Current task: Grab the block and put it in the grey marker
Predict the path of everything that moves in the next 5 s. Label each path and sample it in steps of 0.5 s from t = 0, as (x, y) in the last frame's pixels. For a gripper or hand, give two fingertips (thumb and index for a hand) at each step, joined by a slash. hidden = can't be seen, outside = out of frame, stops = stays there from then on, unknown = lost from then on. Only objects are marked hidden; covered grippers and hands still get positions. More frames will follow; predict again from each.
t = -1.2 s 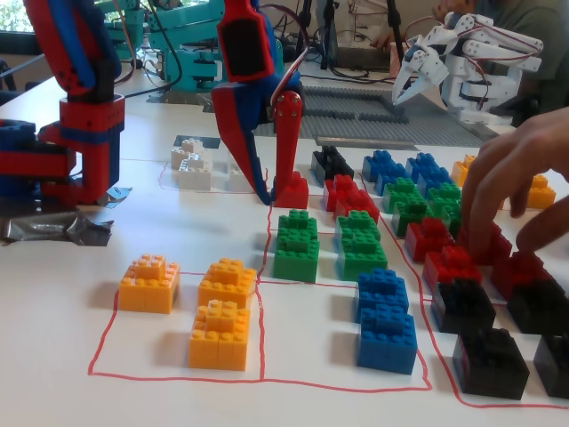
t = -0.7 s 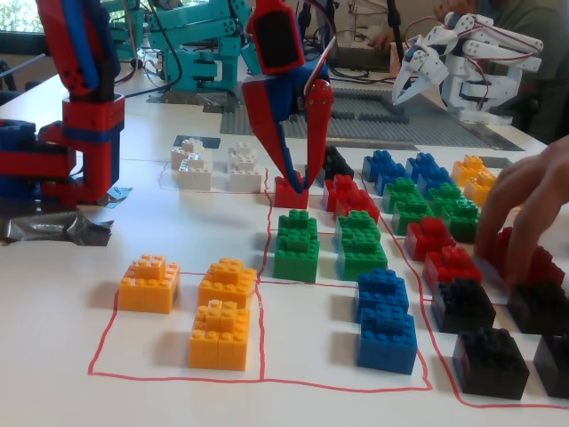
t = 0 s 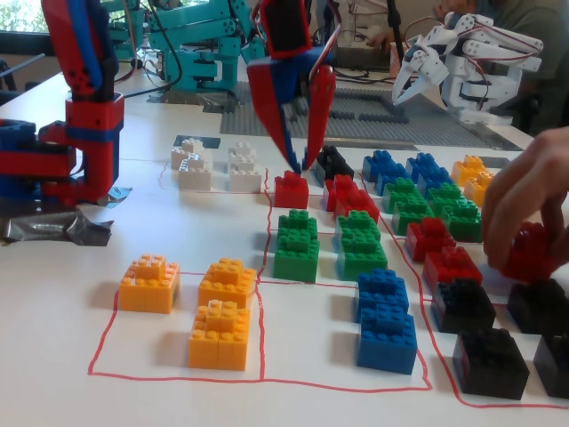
black block: (337, 168) (337, 168) (337, 168) (337, 168) (337, 168) (337, 168) (337, 168) (330, 167) (322, 166) (314, 147) (295, 118)
red block: (530, 253) (446, 233) hidden hidden hidden hidden hidden hidden hidden hidden hidden
red block: (517, 246) (492, 240) hidden hidden hidden hidden hidden hidden hidden hidden hidden
orange block: hidden (533, 192) (533, 192) (533, 192) (533, 192) (533, 192) (533, 192) (533, 192) (533, 192) (492, 159) (436, 114)
left gripper: (298, 173)/(305, 169) (280, 132)/(317, 127) (290, 148)/(335, 143) (299, 165)/(354, 158) (307, 179)/(367, 171) (309, 179)/(364, 173) (310, 179)/(360, 175) (310, 181)/(356, 178) (304, 179)/(344, 176) (296, 156)/(333, 153) (280, 127)/(313, 123)
human hand: (553, 256)/(496, 265) (477, 254)/(415, 231) outside outside outside outside outside (548, 142)/(526, 149) (551, 169)/(523, 180) (499, 173)/(474, 177) (428, 155)/(413, 146)

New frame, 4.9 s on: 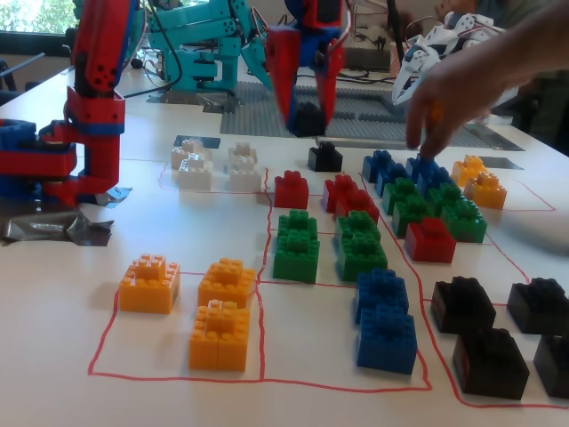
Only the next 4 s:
black block: (308, 120) (246, 112) (184, 103) (184, 122) (184, 132) stops
left gripper: (291, 129)/(326, 125) (236, 120)/(261, 116) (180, 110)/(196, 107) (181, 129)/(196, 125) (181, 130)/(198, 124) (196, 98)/(214, 91) (235, 60)/(247, 56) (279, 66)/(288, 62) (310, 88)/(318, 83)
right gripper: outside outside outside outside outside outside outside (478, 195)/(482, 190) (469, 164)/(473, 160)

